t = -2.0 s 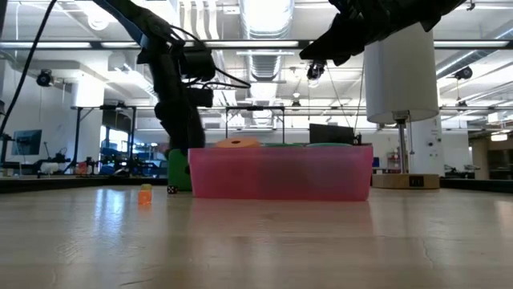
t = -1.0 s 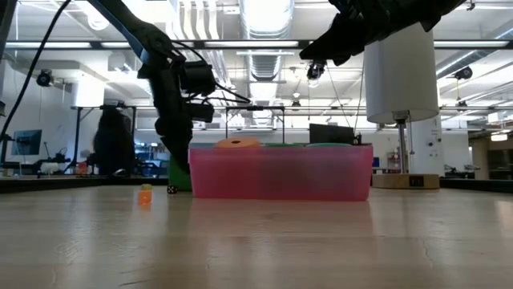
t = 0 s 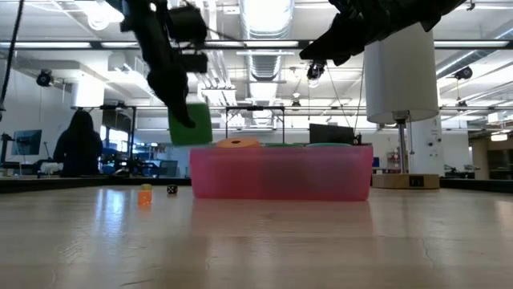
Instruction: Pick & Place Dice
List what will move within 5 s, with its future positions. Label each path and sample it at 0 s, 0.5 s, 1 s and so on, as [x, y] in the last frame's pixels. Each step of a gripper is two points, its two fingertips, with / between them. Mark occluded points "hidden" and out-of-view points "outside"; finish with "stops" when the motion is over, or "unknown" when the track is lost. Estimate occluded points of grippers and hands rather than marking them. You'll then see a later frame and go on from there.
large green foam die: [190, 124] [199, 91] [208, 113] [219, 115] [229, 116] [233, 119] [232, 122] [231, 124] stops
robot's left gripper: [187, 126]/[185, 126] [198, 97]/[191, 91] [218, 110]/[208, 101] [229, 109]/[218, 102] [243, 110]/[235, 102] [239, 118]/[231, 112] [236, 122]/[229, 119] [237, 121]/[231, 119] [232, 123]/[226, 122] stops
robot's right gripper: [301, 57]/[301, 57] [301, 57]/[301, 57] [301, 57]/[301, 57] [301, 57]/[301, 57] [301, 57]/[301, 57] [301, 57]/[301, 57] [301, 57]/[301, 57] [301, 57]/[301, 57] [301, 57]/[301, 57] [290, 62]/[290, 62] [251, 72]/[251, 72]

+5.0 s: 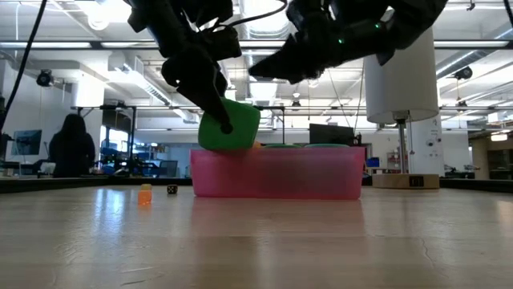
large green foam die: [229, 126] [229, 127] [229, 128] [228, 129] [226, 132] [218, 144] [211, 157] [206, 162] [201, 165] [200, 168] [204, 167]
pink plastic bin: [277, 173] [277, 173] [277, 173] [276, 173] [273, 173] [266, 173] [258, 173] [253, 173] stops
robot's left gripper: [232, 124]/[225, 123] [232, 124]/[225, 123] [232, 124]/[225, 123] [232, 124]/[224, 123] [230, 125]/[223, 124] [231, 124]/[224, 123] [233, 122]/[224, 121] [206, 95]/[196, 87] [188, 92]/[178, 83] stops
robot's right gripper: [251, 72]/[251, 72] [227, 96]/[227, 96] [227, 105]/[227, 105] [230, 103]/[230, 103] [225, 105]/[225, 105] [229, 115]/[229, 115] [235, 128]/[235, 128] [231, 119]/[231, 119] [210, 125]/[210, 125] [208, 143]/[208, 143] [245, 77]/[245, 77]

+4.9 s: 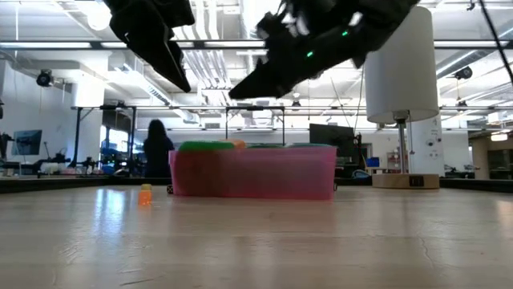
robot's left gripper: [188, 91]/[179, 83] [184, 96]/[173, 89] [151, 144]/[147, 142] [147, 157]/[147, 157] [149, 167]/[153, 169] [144, 179]/[153, 183] [143, 184]/[151, 188] [148, 185]/[152, 186] [142, 194]/[145, 196] [147, 193]/[149, 194] [146, 190]/[147, 191]
robot's right gripper: [229, 96]/[229, 96] [285, 42]/[285, 42] [307, 26]/[307, 26] [307, 27]/[307, 27] [311, 33]/[311, 33] stops

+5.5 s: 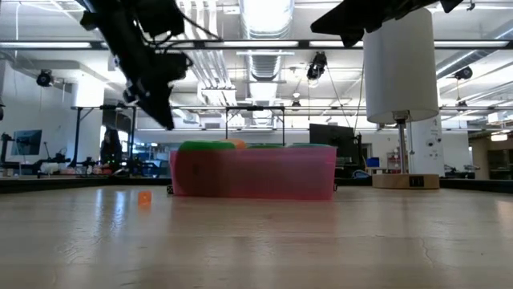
robot's left gripper: [168, 132]/[169, 132] [213, 90]/[214, 88] [243, 117]/[243, 116] [246, 138]/[247, 137] [235, 143]/[236, 142] [236, 135]/[237, 134] [233, 139]/[233, 141] [232, 140]/[233, 141] [240, 123]/[241, 122] [214, 95]/[214, 94] [201, 71]/[201, 70]
robot's right gripper: [312, 30]/[312, 30] [312, 30]/[312, 30] [312, 30]/[312, 30] [312, 30]/[312, 30] [312, 30]/[312, 30] [312, 30]/[312, 30] [312, 30]/[312, 30] [312, 30]/[312, 30] [314, 32]/[314, 32] [324, 37]/[324, 37] [320, 29]/[320, 29]

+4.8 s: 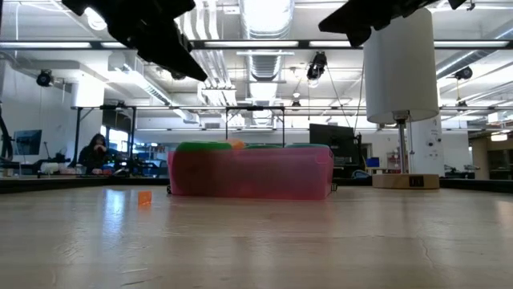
robot's left gripper: [206, 79]/[206, 79] [199, 64]/[199, 64] [198, 65]/[198, 64] [197, 66]/[197, 66] [196, 67]/[196, 67] [197, 67]/[196, 67] [194, 72]/[194, 72] stops
robot's right gripper: [320, 29]/[320, 29] [328, 41]/[328, 41] [353, 74]/[353, 74] [360, 79]/[356, 84] [363, 112]/[360, 115] [362, 157]/[362, 156] [349, 183]/[348, 181] [336, 184]/[334, 182] [331, 192]/[330, 190] [332, 193]/[332, 192] [347, 183]/[346, 183]

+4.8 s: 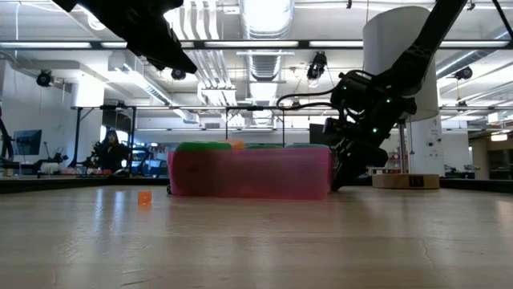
robot's right gripper: [334, 191]/[333, 190] [353, 156]/[352, 157] [348, 110]/[347, 112] [325, 98]/[324, 99] [307, 117]/[305, 118] [302, 129]/[300, 130] [304, 136]/[302, 137] [307, 143]/[306, 141] [308, 140]/[306, 140] [332, 126]/[328, 128] [395, 114]/[391, 117]

